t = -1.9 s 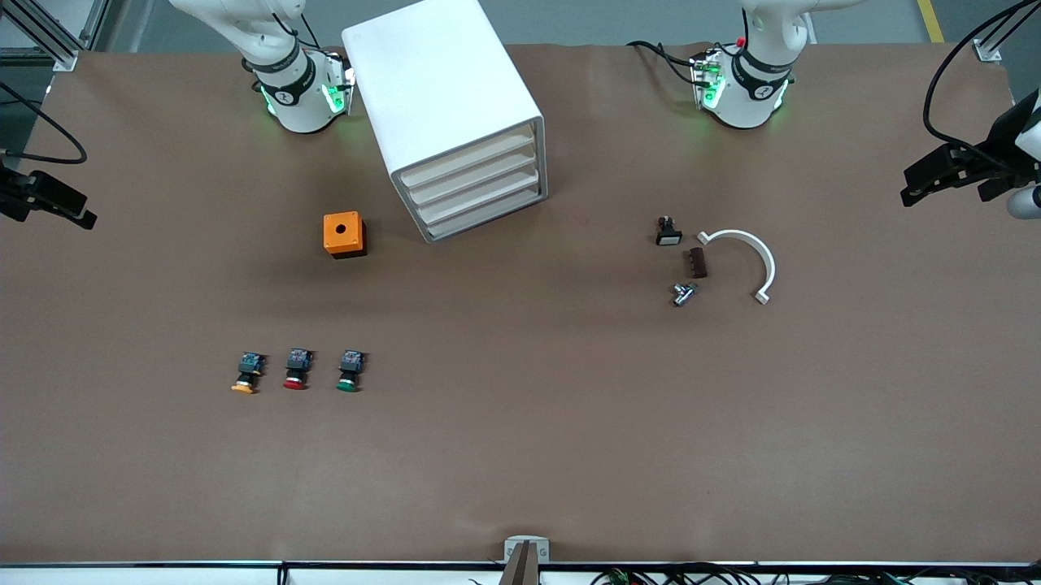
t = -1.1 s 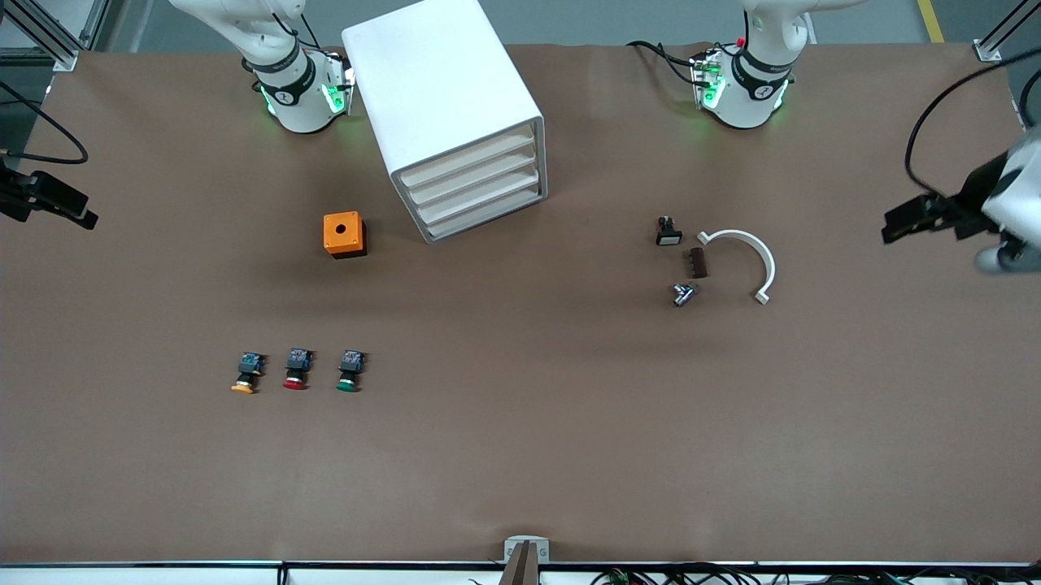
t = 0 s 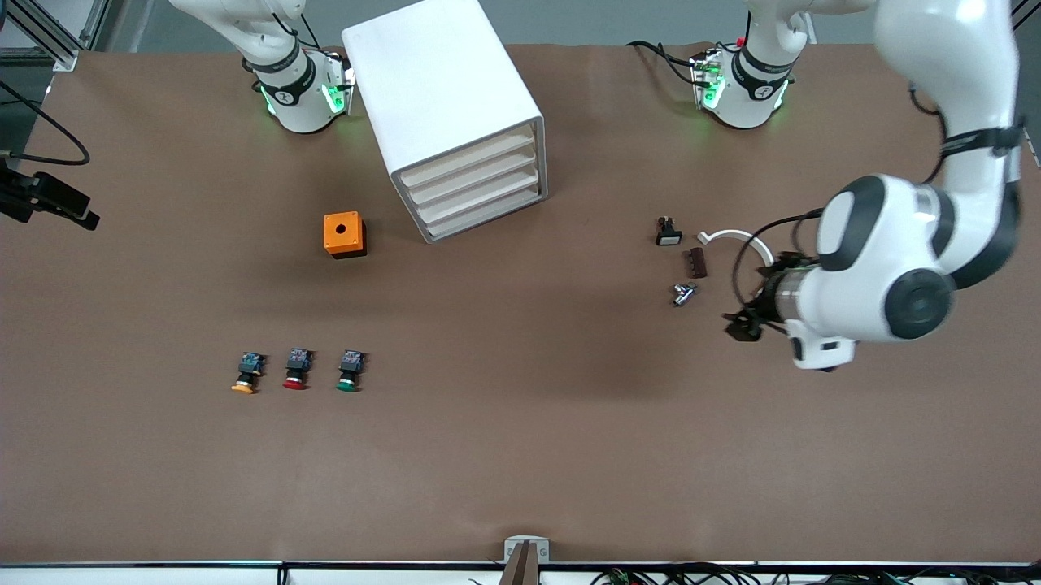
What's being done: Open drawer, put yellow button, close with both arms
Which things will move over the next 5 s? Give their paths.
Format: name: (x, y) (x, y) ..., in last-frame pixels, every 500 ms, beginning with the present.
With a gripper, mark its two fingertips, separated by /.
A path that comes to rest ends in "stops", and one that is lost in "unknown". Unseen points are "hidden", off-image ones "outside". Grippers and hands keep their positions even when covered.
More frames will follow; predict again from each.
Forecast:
white top drawer: (451, 111) (451, 111) (451, 111) (451, 111) (451, 111) (453, 116) (467, 149) (481, 182) stops
robot's left gripper: (731, 317)/(762, 275) (620, 287)/(629, 242) (548, 238)/(545, 212) (522, 207)/(516, 187) (501, 179)/(495, 160) (488, 157)/(484, 146) (502, 188)/(501, 183) (520, 225)/(519, 218) (544, 275)/(540, 241) (622, 340)/(619, 294) (681, 347)/(685, 289)
robot's right gripper: (32, 217)/(94, 224) (45, 218)/(106, 225) (44, 218)/(105, 224) (45, 227)/(105, 234) (85, 266)/(140, 272) (126, 318)/(176, 324) (163, 345)/(207, 351) (188, 353)/(230, 360) (222, 357)/(261, 362) (230, 358)/(261, 362) (244, 358)/(262, 361)

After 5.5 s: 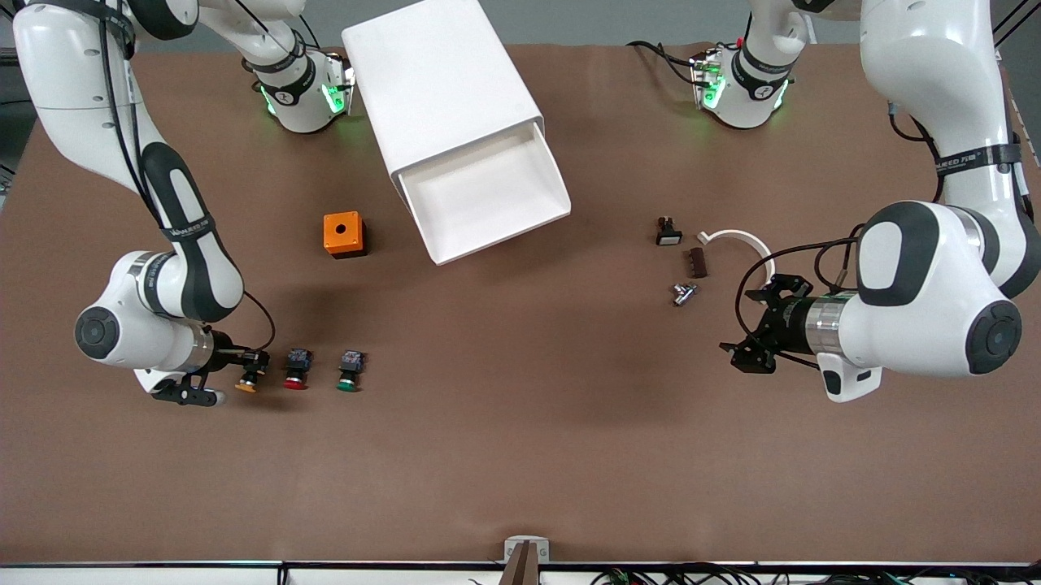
yellow push button: (252, 372) (246, 359) (246, 340) (282, 301) (366, 261) (434, 227) (475, 216) (486, 223) stops
robot's left gripper: (725, 346)/(748, 298) (747, 348)/(778, 305) (740, 347)/(777, 308) (784, 312)/(835, 283) (803, 299)/(859, 273) (797, 304)/(853, 282) (759, 338)/(809, 318) (747, 349)/(797, 331) (737, 351)/(787, 335) (674, 344)/(723, 335) (598, 314)/(646, 300)
robot's right gripper: (246, 357)/(264, 359) (236, 348)/(254, 351) (243, 322)/(263, 328) (285, 277)/(304, 288) (384, 236)/(398, 253) (456, 205)/(466, 223) (488, 200)/(497, 218) (497, 207)/(506, 224) (487, 197)/(504, 237) (397, 220)/(436, 253) (260, 256)/(309, 278)

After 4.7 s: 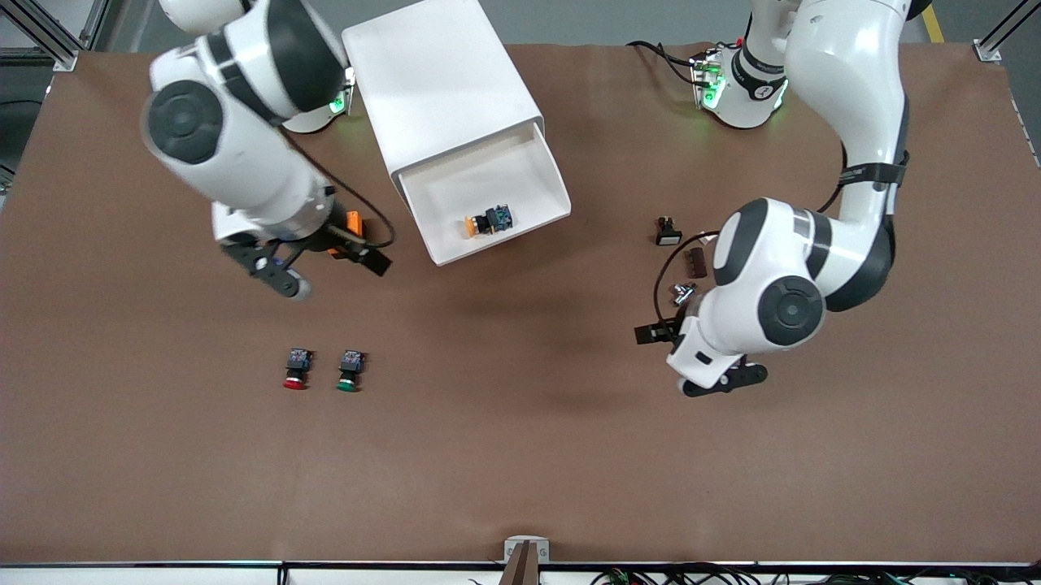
white top drawer: (483, 188) (483, 188) (483, 188) (471, 161) (456, 124) (451, 111) stops
yellow push button: (490, 221) (490, 221) (490, 221) (476, 198) (465, 174) hidden hidden (459, 156) stops
robot's left gripper: (647, 335)/(696, 325) (570, 298)/(617, 284) (522, 263)/(567, 246) (484, 224)/(528, 207) (465, 184)/(508, 168) (462, 176)/(504, 159) (538, 271)/(579, 244) (698, 331)/(742, 301) (832, 312)/(888, 289) (897, 272)/(961, 255) (921, 223)/(985, 209)
robot's right gripper: (344, 237)/(388, 266) (213, 263)/(265, 283) (107, 246)/(162, 262) (79, 215)/(139, 226) (44, 213)/(108, 228) (44, 218)/(108, 229) (50, 221)/(113, 232) (49, 219)/(112, 230) (50, 216)/(112, 227) (55, 217)/(117, 227) (62, 217)/(123, 225)

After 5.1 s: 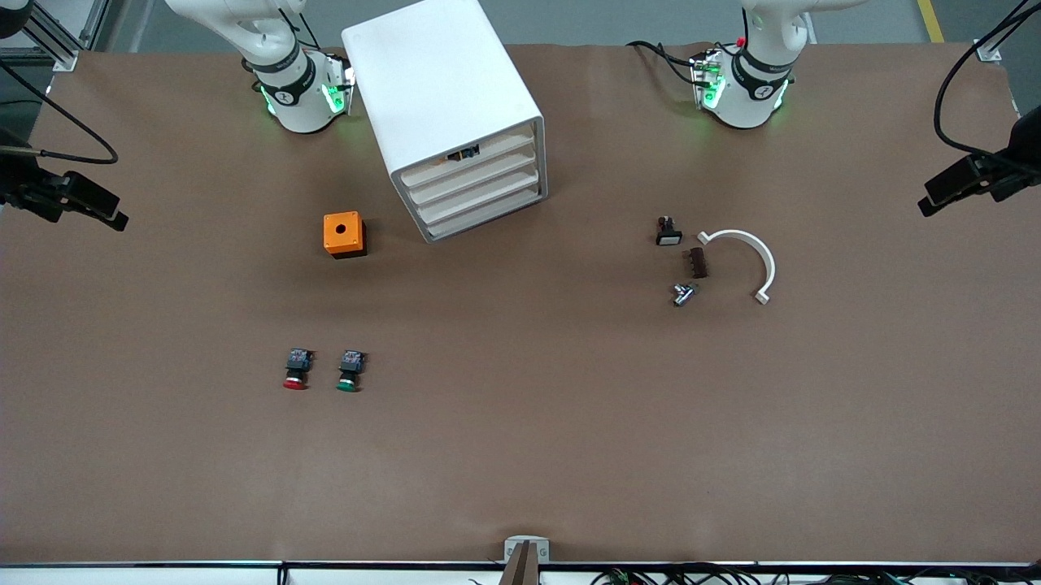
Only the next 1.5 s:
robot's left gripper: (923, 211)/(988, 198) (913, 204)/(979, 193) (907, 208)/(973, 197) (876, 204)/(942, 197)

